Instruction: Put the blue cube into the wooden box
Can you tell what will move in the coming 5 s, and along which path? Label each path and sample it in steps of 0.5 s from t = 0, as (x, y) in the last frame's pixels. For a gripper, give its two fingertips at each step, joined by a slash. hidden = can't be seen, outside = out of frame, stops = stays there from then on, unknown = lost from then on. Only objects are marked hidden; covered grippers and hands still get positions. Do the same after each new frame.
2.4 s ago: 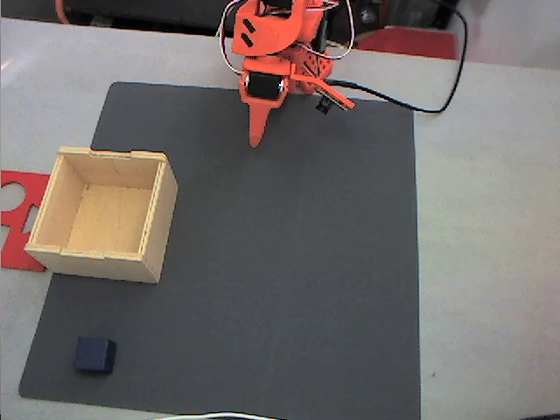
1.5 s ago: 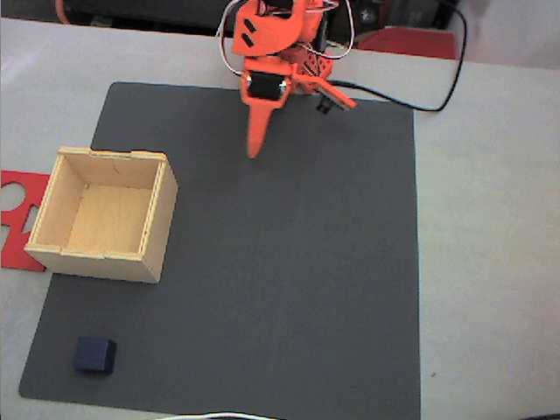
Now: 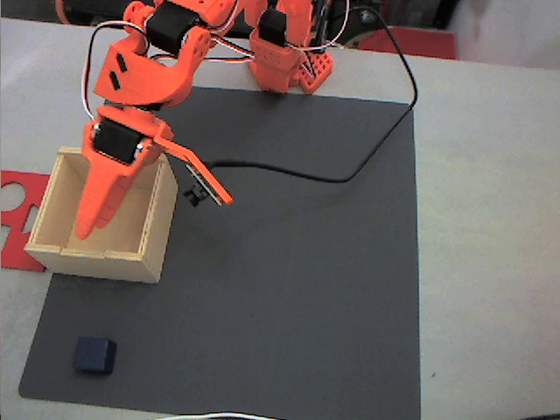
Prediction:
gripper: (98, 233)/(84, 242) (78, 241)/(68, 244) (97, 261)/(84, 271) (78, 256)/(63, 266) (60, 279)/(47, 287) (83, 310)/(71, 319) (90, 314)/(76, 323) (99, 304)/(78, 311) (50, 284)/(24, 278) (15, 299)/outside (64, 333)/(25, 326)

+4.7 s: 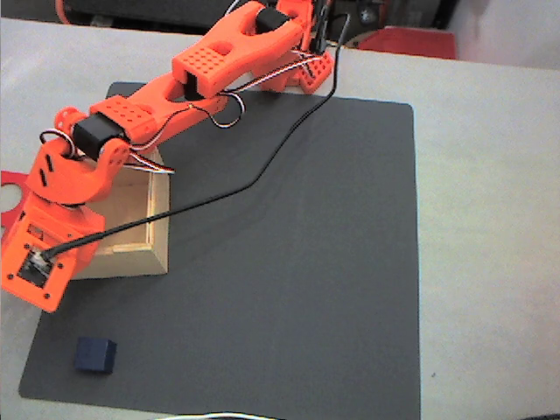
wooden box: (102, 213) (102, 213) (102, 213) (103, 212) (106, 209) (109, 201) (112, 192) (122, 179) (129, 172) stops
gripper: (27, 305)/outside (86, 357)/(49, 351) (57, 360)/(18, 348) (36, 348)/(8, 332) (93, 342)/(56, 330) (83, 312)/(37, 298) (91, 287)/(48, 275) (121, 260)/(88, 252) (66, 296)/(35, 283) (63, 337)/(22, 322) (87, 377)/(45, 365)

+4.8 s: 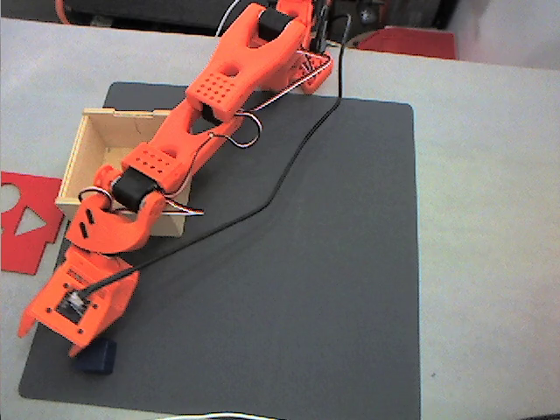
blue cube: (95, 355) (83, 352) (71, 348) (70, 348) (71, 348) (68, 347) (58, 349) (91, 363) (156, 385) (238, 381) (344, 338)
gripper: (62, 357)/(20, 342) (108, 389)/(72, 380) (82, 368)/(52, 356) (78, 367)/(56, 357) (75, 358)/(75, 357) (88, 347)/(39, 316) (63, 353)/(31, 335) (68, 359)/(48, 349) (157, 401)/(133, 401) (276, 390)/(258, 401) (363, 326)/(356, 343)

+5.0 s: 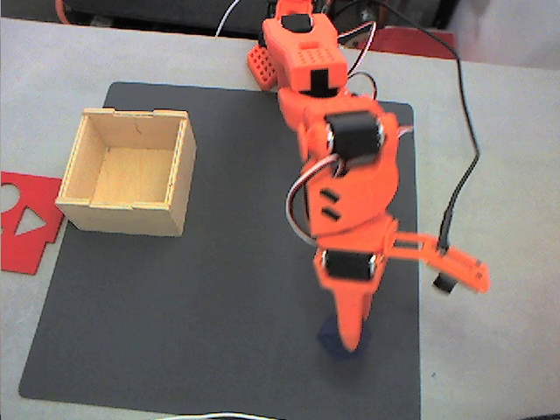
blue cube: (344, 338) (284, 214) (223, 91) (134, 19) (118, 56) (111, 87) (117, 109) (123, 130) (122, 145) (116, 162) (107, 179)
gripper: (363, 326)/(356, 343) (361, 253)/(361, 266) (366, 89)/(371, 72) (88, 4)/outside (108, 61)/(86, 56) (130, 97)/(111, 95) (138, 120)/(121, 119) (139, 136)/(123, 136) (138, 153)/(124, 154) (137, 159)/(121, 159) (131, 155)/(111, 153)

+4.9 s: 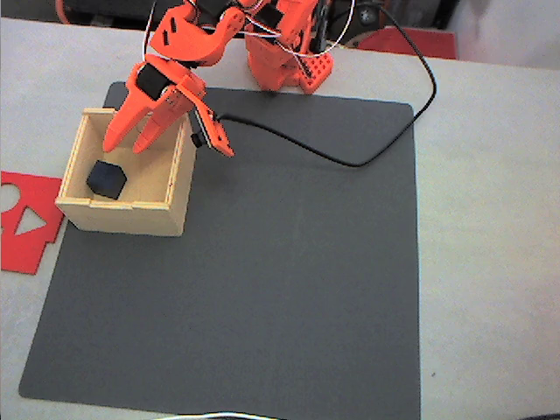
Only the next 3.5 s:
gripper: (134, 157)/(109, 156) (143, 85)/(143, 85) outside outside (225, 107)/(225, 107) (242, 138)/(242, 138) (264, 151)/(264, 151) (276, 154)/(276, 154)

